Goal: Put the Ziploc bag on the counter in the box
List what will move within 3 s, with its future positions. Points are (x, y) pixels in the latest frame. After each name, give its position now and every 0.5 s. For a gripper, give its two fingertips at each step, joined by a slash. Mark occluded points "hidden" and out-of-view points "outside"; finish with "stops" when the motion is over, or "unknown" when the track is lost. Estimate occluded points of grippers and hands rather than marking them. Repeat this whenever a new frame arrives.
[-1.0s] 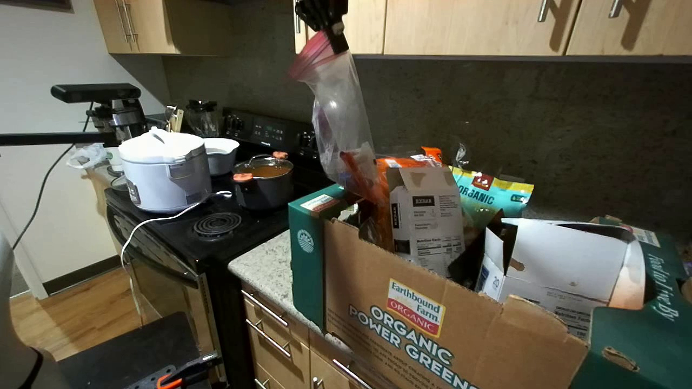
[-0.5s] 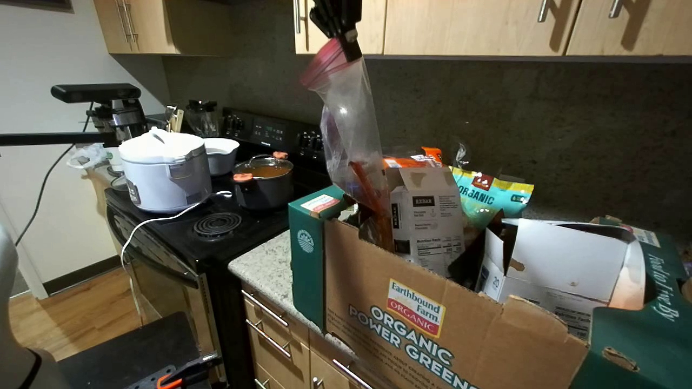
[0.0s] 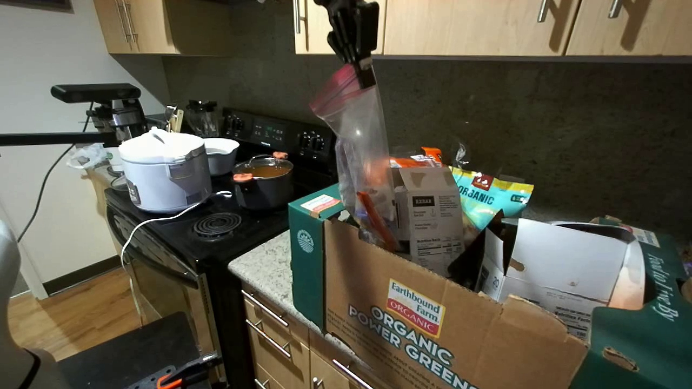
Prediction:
clear Ziploc bag with pink seal: (361, 156) (372, 179) (377, 204) (370, 218) (370, 215) (372, 209) (373, 205)
gripper: (370, 86)/(370, 86) (391, 116)/(390, 116) (398, 158)/(398, 158) (384, 188)/(384, 187) (372, 194)/(372, 193) (362, 153)/(348, 150) (340, 126)/(316, 125)

